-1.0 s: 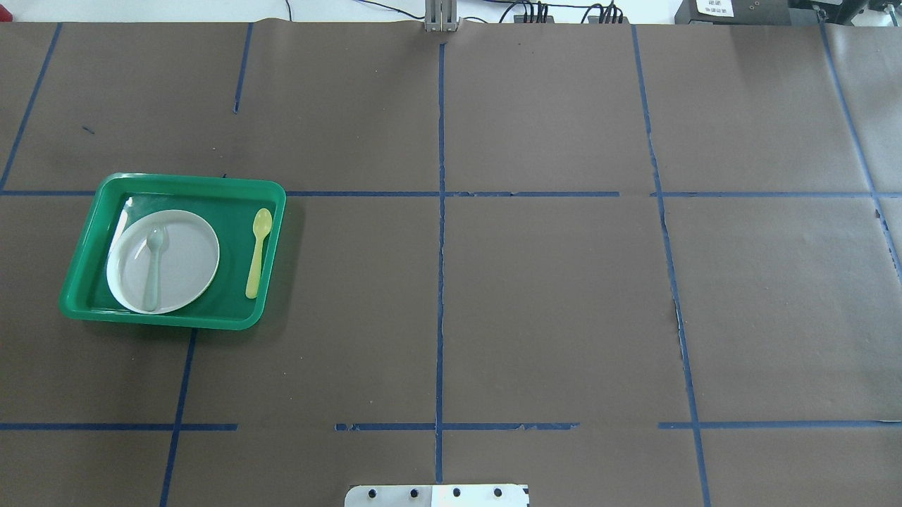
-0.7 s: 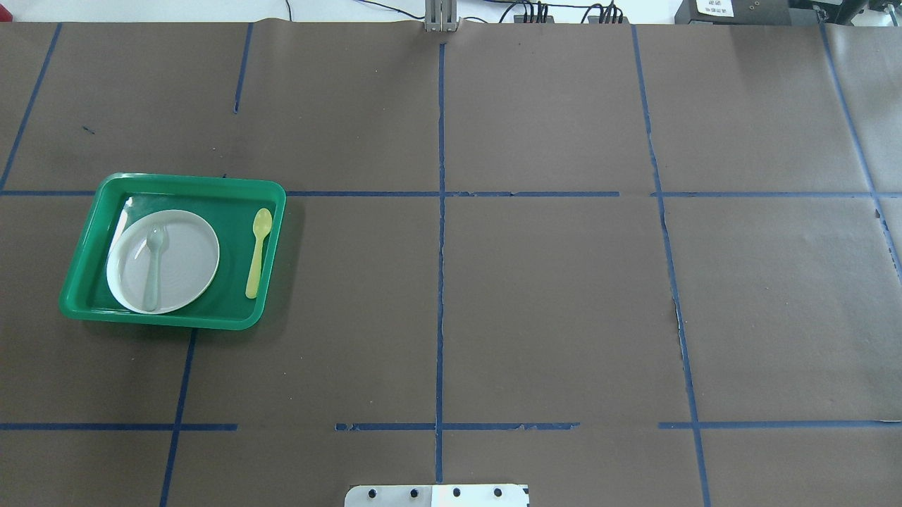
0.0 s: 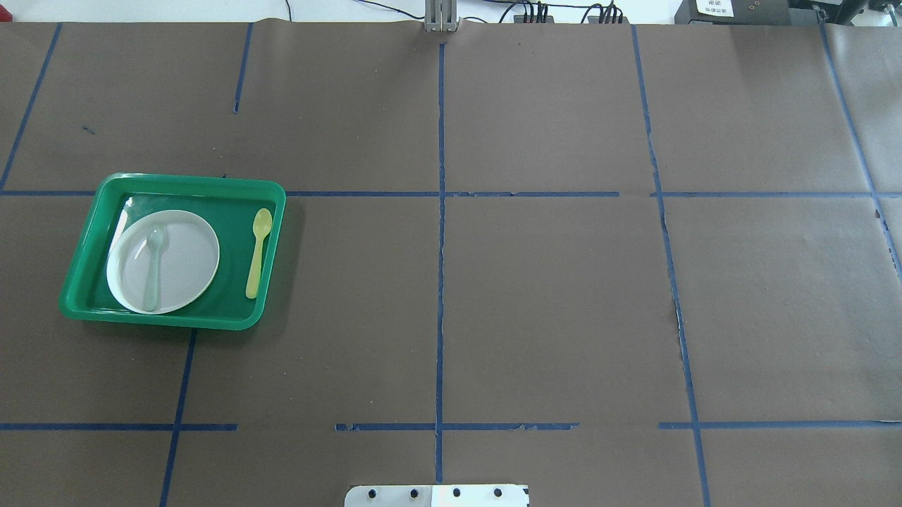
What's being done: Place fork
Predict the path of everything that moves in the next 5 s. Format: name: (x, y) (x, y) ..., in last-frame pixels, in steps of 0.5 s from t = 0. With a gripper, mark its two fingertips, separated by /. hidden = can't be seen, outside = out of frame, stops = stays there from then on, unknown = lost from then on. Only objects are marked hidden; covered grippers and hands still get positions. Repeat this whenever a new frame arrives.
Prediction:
pale green plastic fork: (154, 268) (154, 268) (154, 268) (154, 268) (154, 268) (154, 268) (154, 268) (154, 268) (150, 266) (143, 263) (136, 260)
robot's left gripper: outside outside/(44, 179) (75, 206)/(133, 206) (106, 228)/(159, 228) (119, 241)/(167, 241) (128, 244)/(170, 245) (138, 246)/(176, 247) (142, 247)/(174, 248) (146, 248)/(168, 249) (150, 248)/(164, 248) (143, 242)/(157, 243)

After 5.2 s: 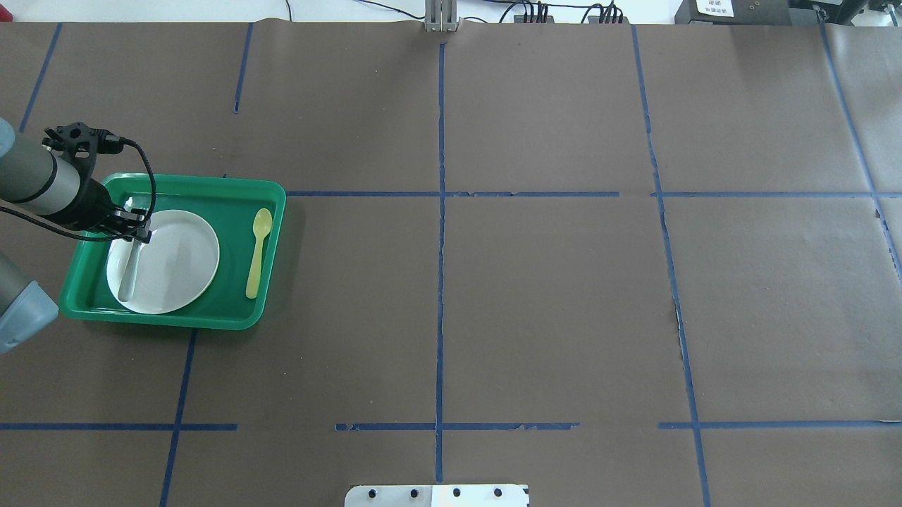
pale green plastic fork: (133, 259) (123, 255) (114, 251) stops
robot's left gripper: (133, 237)/(147, 238) (100, 223)/(115, 225) (93, 224)/(108, 227) (77, 223)/(111, 229) (23, 175)/(73, 186) outside outside outside stops

